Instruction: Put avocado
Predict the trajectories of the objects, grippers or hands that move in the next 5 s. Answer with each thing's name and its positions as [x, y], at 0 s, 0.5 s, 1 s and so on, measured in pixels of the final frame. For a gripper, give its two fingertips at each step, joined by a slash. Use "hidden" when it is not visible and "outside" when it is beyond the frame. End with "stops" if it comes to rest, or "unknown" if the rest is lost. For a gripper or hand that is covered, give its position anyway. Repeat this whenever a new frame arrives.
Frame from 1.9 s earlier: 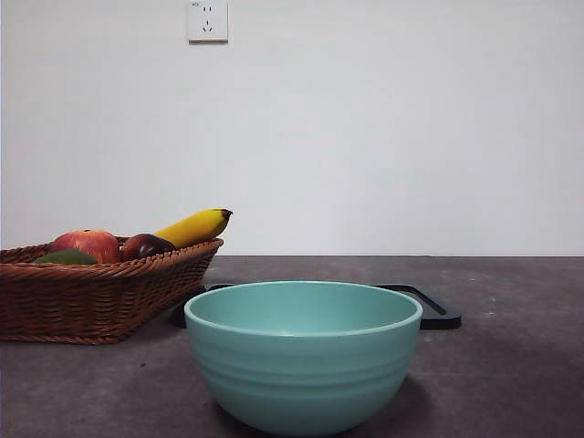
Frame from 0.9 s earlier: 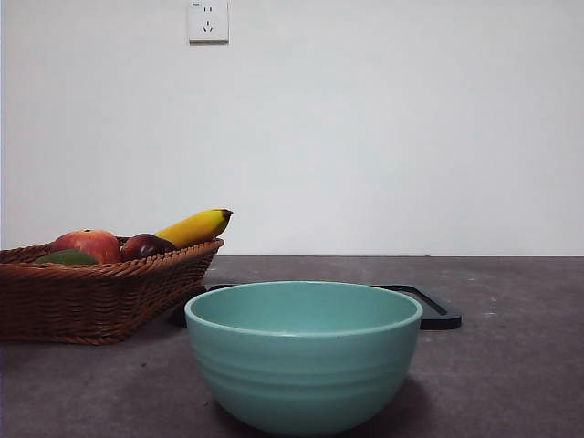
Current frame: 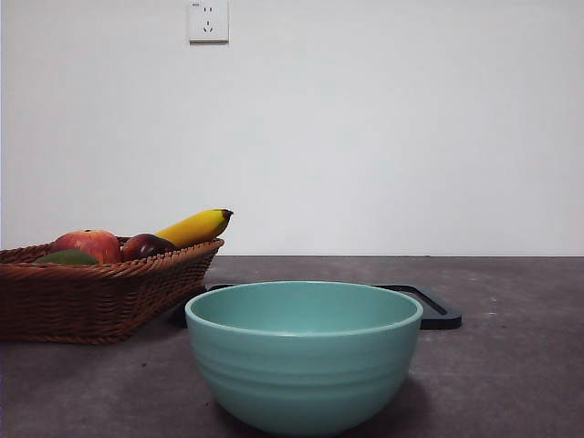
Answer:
green avocado: [66, 276] [66, 276] [66, 276] [66, 276] [66, 276] [57, 272] [126, 153] [269, 179] [289, 328] [302, 344] [306, 348]
left gripper: outside [0, 66]/[29, 49] [5, 167]/[75, 155] [23, 244]/[99, 239] [27, 288]/[104, 286] [36, 289]/[87, 288] [108, 154]/[169, 154] [253, 190]/[327, 175] [279, 336]/[349, 341] [285, 344]/[360, 340] [262, 166]/[327, 136]

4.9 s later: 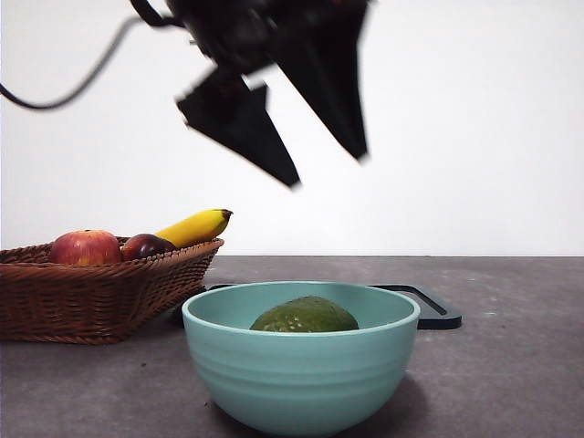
green avocado: [306, 348] [306, 348] [306, 348] [306, 348] [306, 348] [297, 317] [302, 270] [312, 248] [312, 274] stops
teal bowl: [301, 354] [301, 354] [301, 354] [301, 354] [302, 354] [292, 323] [298, 273] [310, 250] [312, 276] stops
left gripper: [296, 185]/[362, 159] [133, 89]/[189, 47] [38, 41]/[83, 1] [18, 34]/[59, 0] stops
right gripper: outside [535, 12]/[579, 78] [477, 80]/[525, 139] [393, 216]/[446, 243] [363, 316]/[395, 320] [351, 304]/[370, 306] [348, 258]/[360, 260] [350, 240]/[357, 241] [354, 241]/[367, 244] [363, 98]/[389, 109] [444, 4]/[468, 23]

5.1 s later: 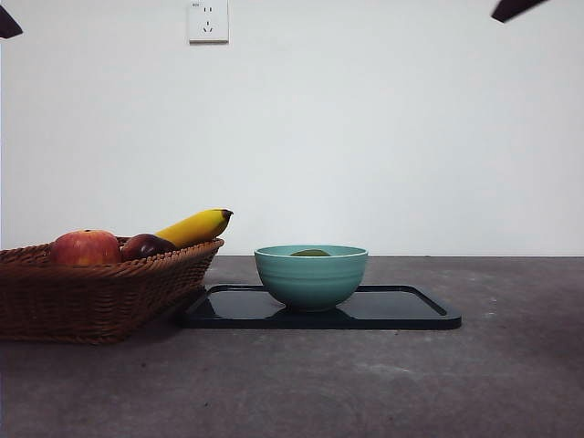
right gripper: [474, 0]/[497, 20] [501, 5]/[517, 40] [505, 17]/[511, 27] stops

